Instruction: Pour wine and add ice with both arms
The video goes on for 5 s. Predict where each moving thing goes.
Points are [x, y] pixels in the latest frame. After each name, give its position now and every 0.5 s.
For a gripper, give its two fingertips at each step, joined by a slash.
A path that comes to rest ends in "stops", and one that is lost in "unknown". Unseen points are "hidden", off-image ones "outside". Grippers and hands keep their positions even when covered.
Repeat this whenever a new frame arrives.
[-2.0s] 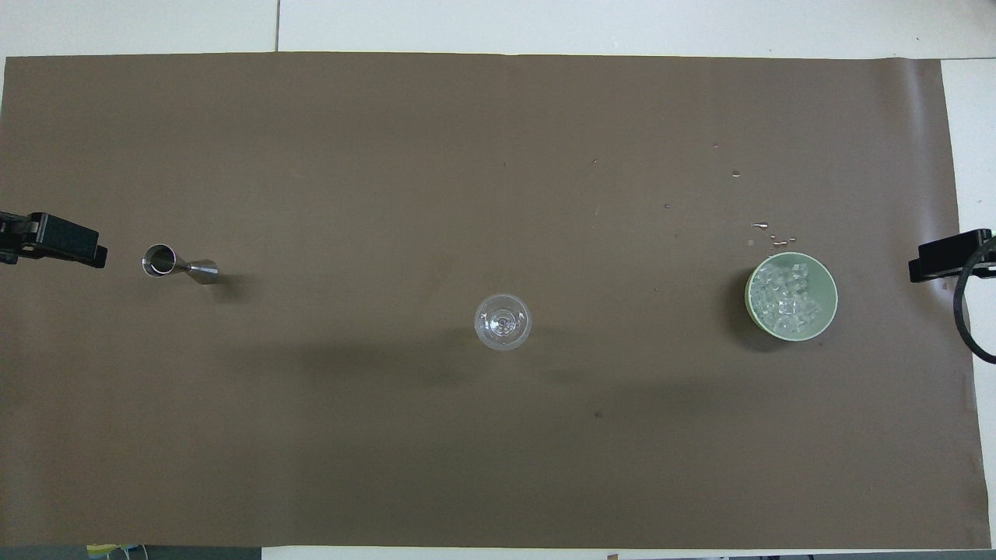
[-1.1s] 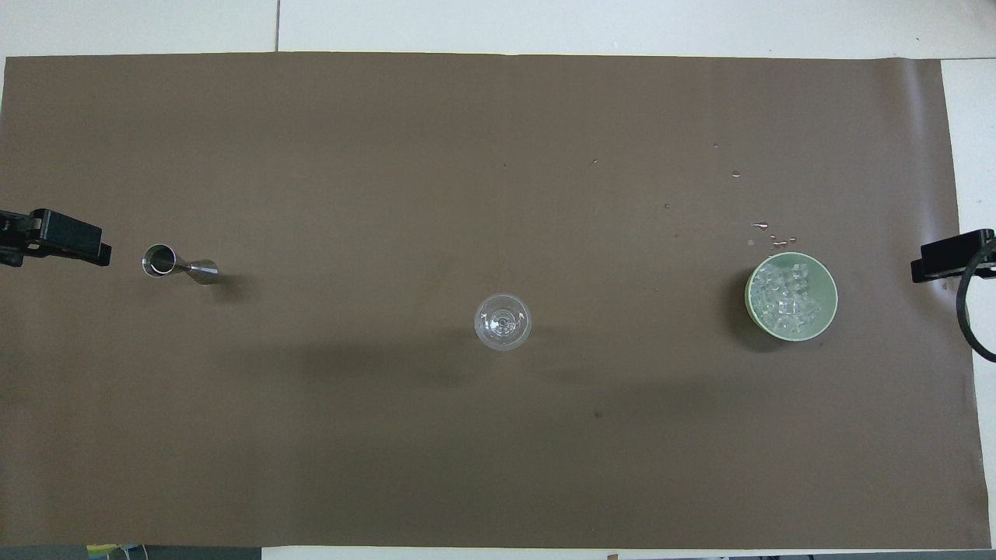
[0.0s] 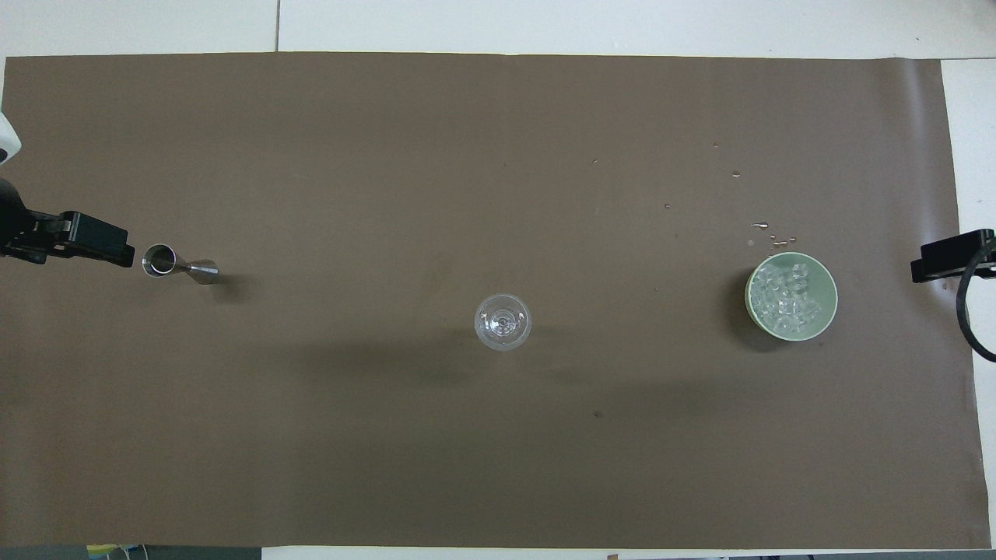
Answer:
robot's left gripper: [124, 257]/[42, 255] [120, 253]/[41, 267] [92, 207]/[44, 261] [87, 185]/[72, 249] [122, 221]/[121, 277] [144, 239]/[149, 293] [161, 241]/[175, 293] [179, 241]/[196, 288] [183, 245]/[196, 278] [188, 250]/[192, 262] [181, 244]/[185, 257]
robot's right gripper: outside/[921, 271] outside/[921, 271] outside/[921, 271] outside/[921, 271] outside/[921, 271] outside/[921, 271] outside/[921, 271] [968, 262]/[884, 261] [861, 290]/[795, 289] [841, 299]/[782, 297] [818, 297]/[779, 296]

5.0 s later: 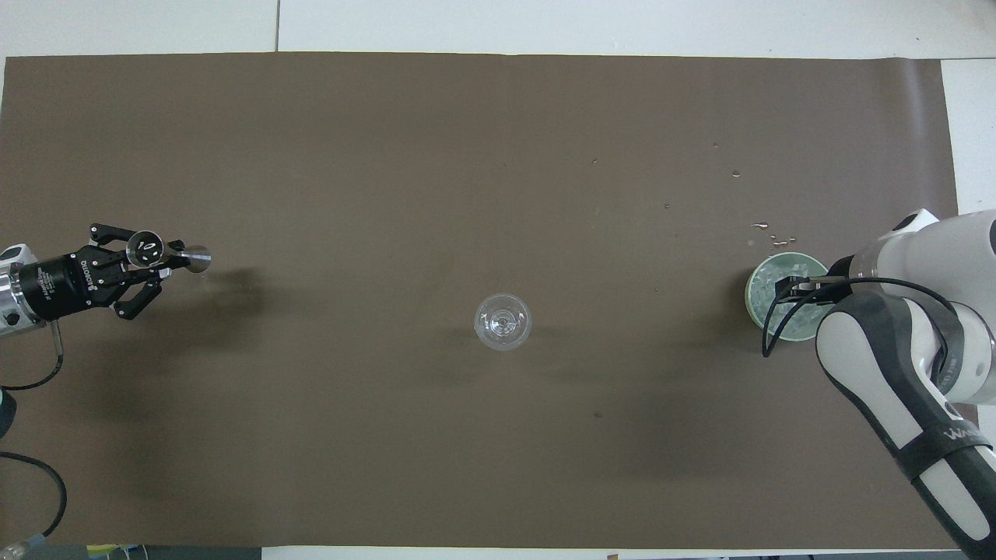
steel jigger: [165, 254] [221, 270] [303, 282] [398, 294] [440, 299] [452, 301] [464, 305] [471, 310] stops
robot's left gripper: [181, 244]/[186, 257] [233, 264]/[236, 279] [341, 265]/[342, 282] [428, 286]/[429, 302] [436, 294]/[436, 310] [448, 293]/[446, 308] [449, 288]/[446, 303] stops
robot's right gripper: [818, 297]/[779, 296] [810, 303]/[774, 302] [806, 305]/[774, 304] [804, 308]/[775, 307] [804, 307]/[776, 306] [803, 306]/[776, 305] [800, 306]/[781, 305] [797, 306]/[784, 305] [810, 290]/[796, 290] [790, 276]/[775, 275] [803, 283]/[787, 282]

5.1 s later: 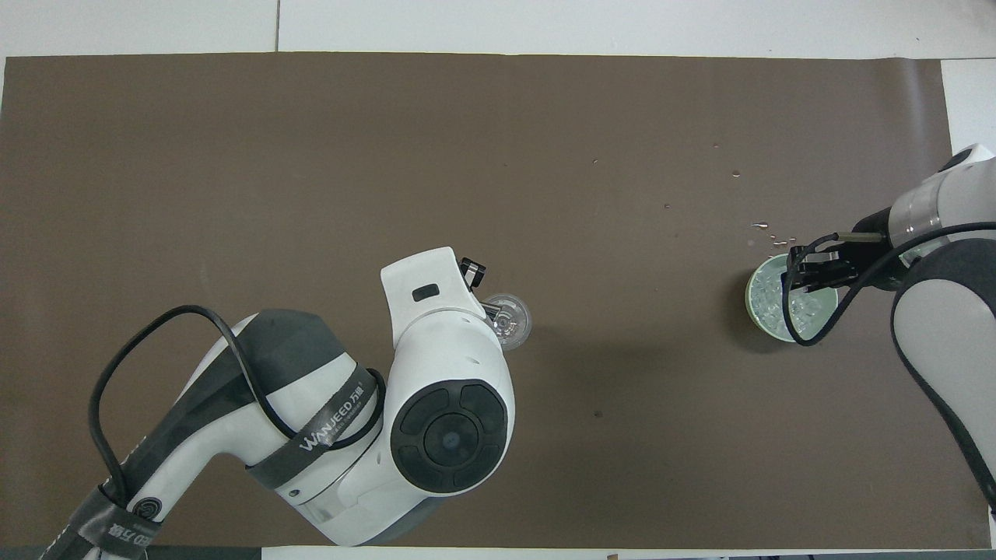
steel jigger: [475, 308] [452, 290] [348, 244] [249, 225] [196, 230] [185, 245] [188, 260] [191, 269] stops
robot's left gripper: [450, 288]/[443, 302] [432, 271]/[428, 287] [332, 224]/[330, 240] [244, 218]/[246, 233] [208, 227]/[210, 240] [195, 238]/[198, 250] [202, 259]/[205, 271] [184, 240]/[196, 289] [114, 234]/[126, 292] [83, 220]/[70, 280] [124, 217]/[70, 256]
robot's right gripper: [802, 283]/[786, 282] [763, 273]/[747, 270] [605, 268]/[587, 262] [511, 302]/[495, 297] [504, 323]/[488, 318] [515, 328]/[484, 318] [593, 284]/[522, 262] [789, 275]/[711, 259] [922, 288]/[841, 273] outside/[966, 283] outside/[951, 283]

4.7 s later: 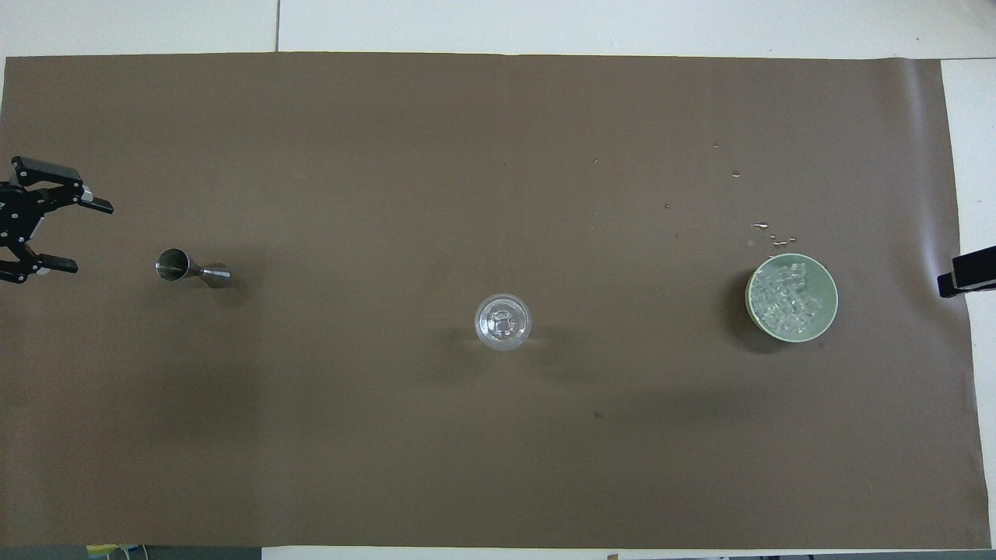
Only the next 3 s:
robot's left gripper: [106, 209]/[73, 264] [144, 224]/[78, 246] [138, 230]/[64, 235] [117, 239]/[38, 241] [114, 251]/[35, 248] stops
robot's right gripper: outside/[948, 286] outside/[963, 280] outside/[957, 280] outside/[960, 273] stops

